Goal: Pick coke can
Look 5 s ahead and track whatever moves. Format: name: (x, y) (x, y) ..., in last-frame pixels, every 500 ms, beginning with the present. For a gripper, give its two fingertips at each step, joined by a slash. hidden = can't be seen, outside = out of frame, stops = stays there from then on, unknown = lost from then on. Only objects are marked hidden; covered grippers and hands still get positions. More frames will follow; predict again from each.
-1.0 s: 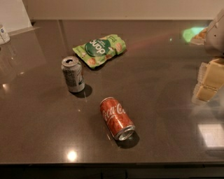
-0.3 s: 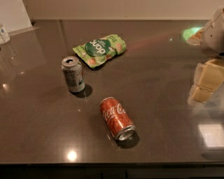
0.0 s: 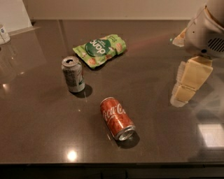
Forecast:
robot gripper with yellow fingers: (176, 105)/(173, 43) (141, 103)/(150, 46) (112, 103)/(134, 50) (100, 108)/(142, 65) (90, 112)/(146, 77) (82, 115)/(146, 88) (79, 120)/(143, 95) (80, 123)/(143, 100) (83, 124)/(146, 101) (95, 125)/(138, 109) (106, 124)/(132, 114)

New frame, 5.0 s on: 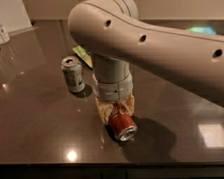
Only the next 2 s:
red Coca-Cola can: (120, 120) (125, 112) (129, 101) (132, 87) (135, 74)
robot gripper with yellow fingers: (106, 124)/(132, 114) (111, 116)/(136, 106) (114, 104)/(139, 94) (117, 90)/(141, 80) (120, 77)/(143, 66)

